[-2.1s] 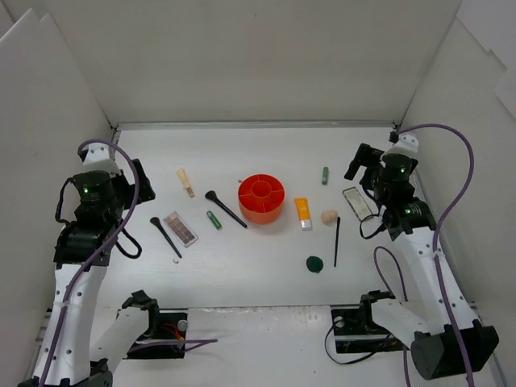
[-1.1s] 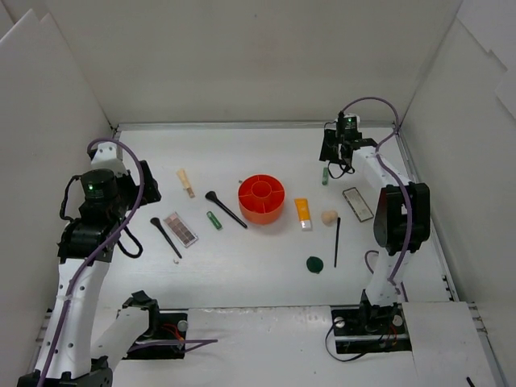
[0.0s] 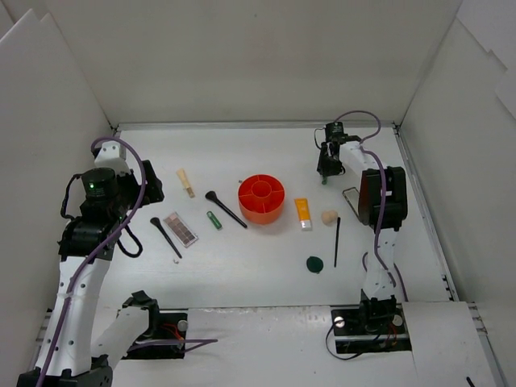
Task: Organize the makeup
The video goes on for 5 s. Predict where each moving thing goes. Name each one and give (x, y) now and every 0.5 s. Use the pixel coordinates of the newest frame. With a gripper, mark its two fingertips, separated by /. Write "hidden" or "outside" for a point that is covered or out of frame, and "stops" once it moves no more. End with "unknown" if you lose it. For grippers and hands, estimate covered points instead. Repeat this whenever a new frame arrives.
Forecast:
green lip balm tube: (325, 176) (316, 168) (299, 170) (287, 192) (283, 193) (278, 198) (276, 202) (274, 207) stops
robot's left gripper: (127, 189)/(159, 183) (129, 189)/(161, 183) (133, 188)/(165, 183) (135, 187)/(166, 182) (137, 189)/(168, 183) (137, 189)/(168, 183) (137, 189)/(168, 183) (138, 188)/(168, 184) (152, 194)/(177, 190) (198, 218)/(215, 215) (204, 215)/(217, 210)
robot's right gripper: (322, 173)/(326, 174) (321, 173)/(324, 173) (296, 163)/(298, 163) (284, 188)/(287, 189) (282, 188)/(284, 189) (277, 193)/(280, 194) (275, 194)/(277, 196) (273, 195)/(277, 198) (282, 186)/(287, 188) (306, 188)/(313, 189) (316, 200)/(324, 201)

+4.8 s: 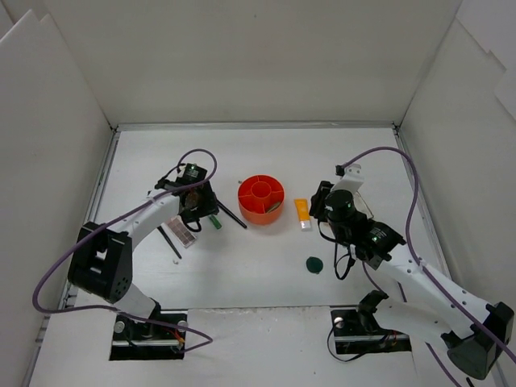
green lip balm tube: (214, 220) (213, 221) (213, 220) hidden hidden hidden hidden hidden (275, 206) stops
robot's left gripper: (202, 218)/(215, 214) (207, 220)/(217, 215) (212, 218)/(215, 217) (228, 189)/(231, 190) (277, 177)/(279, 179) (281, 189)/(283, 191) (279, 194)/(281, 196) (277, 195)/(280, 199) (274, 191)/(280, 196) (198, 175)/(225, 175) (165, 191)/(194, 187)
robot's right gripper: (314, 198)/(322, 199) (320, 201)/(328, 202) (321, 202)/(329, 204) (327, 202)/(334, 203) (334, 204)/(342, 206) (340, 208)/(348, 210) (340, 209)/(348, 211) (340, 209)/(348, 211) (340, 209)/(349, 211) (332, 215)/(341, 217) (329, 216)/(337, 217)

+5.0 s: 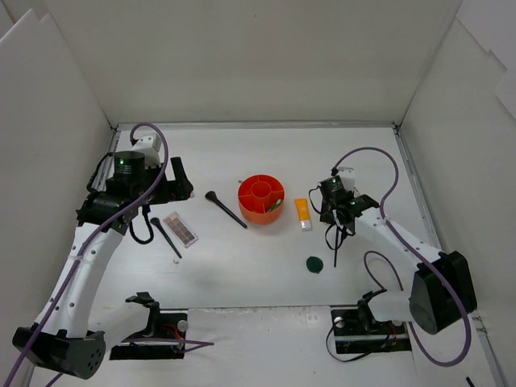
beige makeup sponge: hidden (327, 219) (327, 218) (302, 193) (278, 192) (255, 192) (244, 202) (247, 205) (250, 201) stops
robot's left gripper: (164, 191)/(192, 188) (159, 204)/(187, 202) stops
robot's right gripper: (329, 216)/(336, 217) (324, 215)/(330, 215) (325, 216)/(325, 216) (304, 192)/(304, 192) (279, 181)/(279, 181) (253, 189)/(253, 189) (245, 202)/(245, 202) (248, 204)/(248, 204) (253, 200)/(253, 200) stops

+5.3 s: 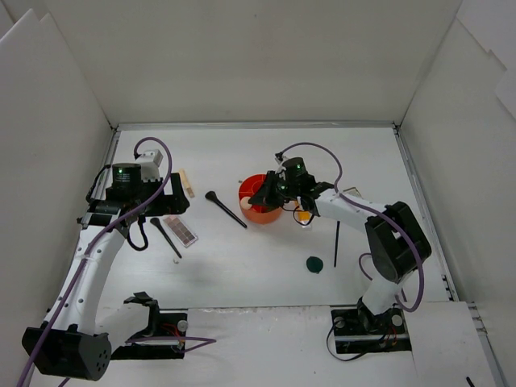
dark green round puff: (314, 264) (314, 264) (314, 264) (314, 264) (314, 264) (314, 264) (314, 264) (314, 264) (314, 264) (314, 264) (292, 241)
robot's left gripper: (160, 205)/(188, 204) (161, 205)/(188, 204) (161, 205)/(188, 204) (161, 205)/(189, 204) (162, 205)/(190, 204) (215, 226)/(234, 229) (279, 250)/(292, 251) (301, 262)/(309, 261) (306, 266)/(312, 264) (312, 265)/(312, 265) (294, 247)/(294, 247)
robot's right gripper: (249, 202)/(249, 202) (252, 200)/(255, 202) (260, 203)/(264, 203) (303, 224)/(309, 224) (313, 256)/(319, 256) (323, 223)/(331, 224) (337, 198)/(346, 199) (349, 196)/(360, 198) (356, 196)/(367, 198) stops

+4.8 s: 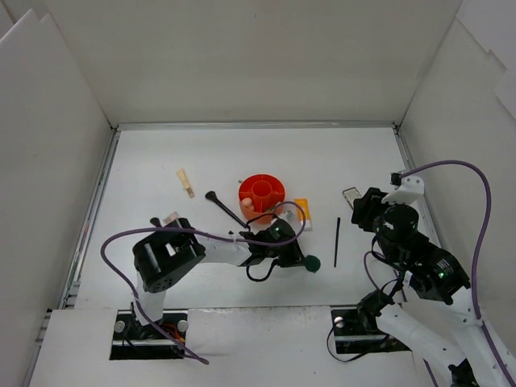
dark green round puff: (312, 264) (272, 220) (234, 200) (245, 202) (250, 202) (252, 203) (254, 205) stops
robot's left gripper: (308, 264)/(308, 264) (264, 221)/(264, 221) (231, 201)/(231, 201) (244, 202)/(244, 202) (250, 204)/(250, 204) (251, 202)/(251, 202) (253, 205)/(253, 205) (253, 205)/(253, 205) (251, 200)/(253, 199) (250, 198)/(251, 197) (179, 184)/(197, 173)
robot's right gripper: (356, 200)/(367, 202) (352, 199)/(364, 201) (351, 200)/(362, 201) (351, 202)/(362, 203) (351, 203)/(362, 205) (350, 203)/(362, 205) (349, 204)/(361, 206) stops

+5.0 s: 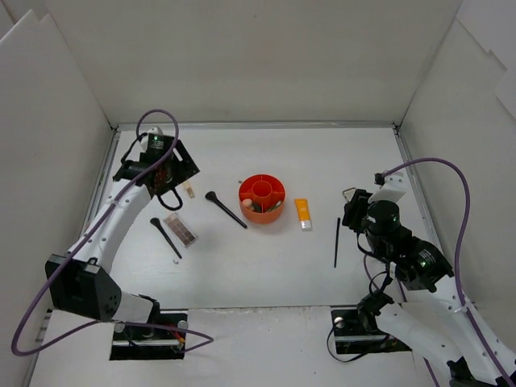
beige foundation tube: (185, 183) (185, 183) (185, 183) (186, 184) (197, 184) (236, 153) (253, 158) (254, 167) (253, 178) stops
robot's left gripper: (178, 184)/(197, 173) (170, 178)/(185, 171) (182, 174)/(190, 170) (186, 181)/(187, 180) (196, 183)/(196, 183) (238, 144)/(238, 144) (256, 152)/(256, 152) (257, 162)/(258, 162) (252, 168)/(258, 172) (249, 161)/(259, 166) (217, 146)/(242, 150)
robot's right gripper: (346, 205)/(358, 207) (341, 205)/(353, 206) (338, 203)/(349, 204) (338, 205)/(349, 206) (340, 207)/(351, 209) (340, 208)/(351, 209) (340, 208)/(352, 209) (340, 209)/(351, 211) (338, 213)/(349, 214) (324, 219)/(335, 219) (302, 221)/(321, 221)

